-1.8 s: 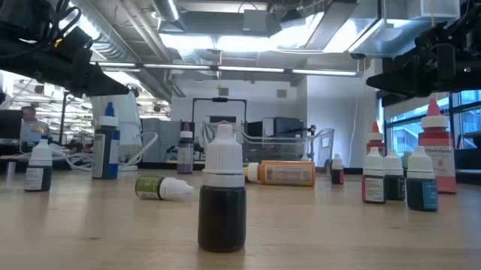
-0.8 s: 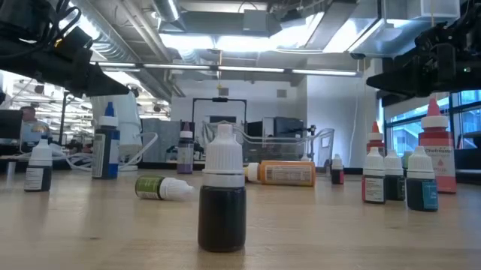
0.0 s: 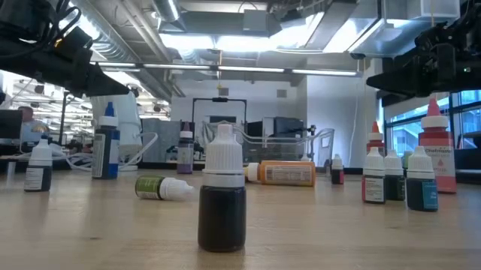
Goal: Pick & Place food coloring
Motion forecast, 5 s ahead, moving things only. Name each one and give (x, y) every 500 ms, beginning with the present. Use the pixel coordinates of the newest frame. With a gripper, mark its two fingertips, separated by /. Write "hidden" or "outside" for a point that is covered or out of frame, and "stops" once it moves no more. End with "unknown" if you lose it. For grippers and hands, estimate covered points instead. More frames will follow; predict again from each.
robot's right gripper: (368, 82)/(367, 83) (368, 82)/(367, 83) (368, 82)/(367, 83) (368, 82)/(367, 83) (368, 82)/(367, 83) (368, 82)/(367, 83) (368, 82)/(367, 83) (368, 82)/(367, 84) (367, 66)/(366, 69) (367, 65)/(365, 75) (367, 63)/(369, 73)

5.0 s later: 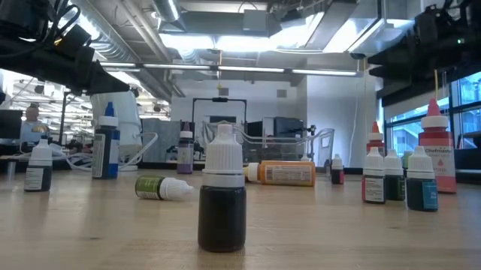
red food coloring bottle: (376, 152) (376, 152) (376, 152) (376, 152) (376, 152) (367, 142) (335, 100) (315, 94) (310, 124) (307, 149) (307, 149)
robot's right gripper: (367, 63)/(369, 73) (359, 88)/(366, 95) (360, 118)/(370, 121) (364, 134)/(373, 136) (371, 138)/(378, 139) (371, 136)/(375, 136) (327, 67)/(331, 69) (307, 88)/(311, 89) (301, 129)/(305, 128) (304, 135)/(308, 134) (304, 135)/(308, 134)

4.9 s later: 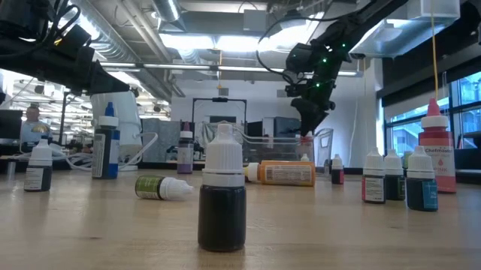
robot's left gripper: (130, 91)/(130, 91) (130, 91)/(130, 91) (130, 91)/(130, 91) (130, 91)/(130, 91) (130, 91)/(130, 91) (131, 89)/(132, 89) (133, 83)/(134, 79) (160, 60)/(160, 52) (200, 83)/(205, 78) (190, 116)/(199, 113) (186, 124)/(194, 121)
robot's right gripper: (304, 135)/(308, 134) (304, 135)/(308, 134) (305, 133)/(309, 131) (312, 82)/(315, 84) (342, 63)/(341, 68) (342, 65)/(342, 69) (338, 71)/(337, 74) (328, 70)/(328, 72) (326, 70)/(326, 73) (328, 74)/(328, 77) (328, 74)/(328, 77)

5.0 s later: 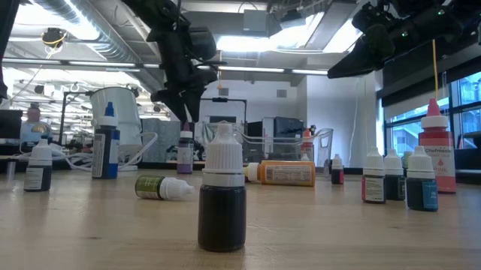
purple food coloring bottle: (186, 151) (186, 151) (186, 151) (186, 151) (186, 151) (186, 148) (194, 131) (233, 101) (242, 119) (238, 139) (236, 144)
robot's left gripper: (186, 124)/(194, 121) (186, 123)/(194, 121) (181, 124)/(193, 121) (180, 130)/(191, 127) (179, 137)/(189, 135) (181, 136)/(186, 136) (196, 102)/(201, 101) (231, 78)/(235, 76) (234, 108)/(239, 106) (233, 128)/(238, 127) (231, 130)/(236, 129)

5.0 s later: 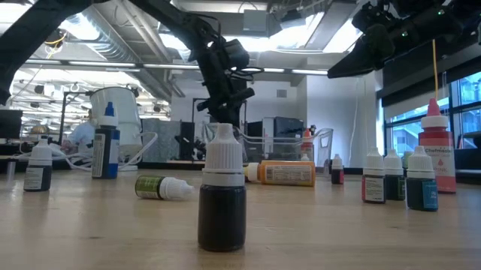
robot's left gripper: (231, 130)/(236, 129) (231, 131)/(236, 130) (232, 134)/(237, 134) (233, 136)/(238, 136) (233, 135)/(239, 135) (231, 134)/(238, 134) (241, 91)/(247, 89) (252, 52)/(256, 46) (232, 30)/(233, 21) (232, 32)/(233, 23) (231, 34)/(232, 26)
robot's right gripper: (328, 74)/(328, 76) (328, 74)/(328, 77) (328, 74)/(328, 77) (328, 74)/(328, 76) (328, 74)/(328, 77) (328, 74)/(328, 77) (328, 75)/(328, 77) (328, 71)/(326, 74) (372, 4)/(338, 34) (433, 61)/(390, 80) (447, 115)/(406, 118)

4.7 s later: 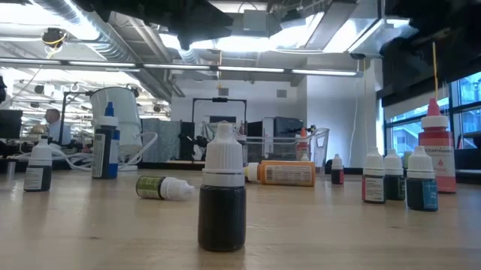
pink food coloring bottle: (437, 151) (437, 151) (437, 151) (437, 151) (437, 151) (437, 151) (437, 151) (405, 129) (319, 67) (295, 111) (289, 143)
robot's right gripper: (442, 83)/(398, 96) (449, 124)/(407, 124) (448, 126)/(411, 127) (442, 127)/(409, 126) (449, 127)/(417, 127) (450, 125)/(426, 128) (447, 132)/(430, 133) (417, 114)/(406, 114) (327, 49)/(325, 50) (295, 96)/(295, 95) (290, 132)/(289, 129)

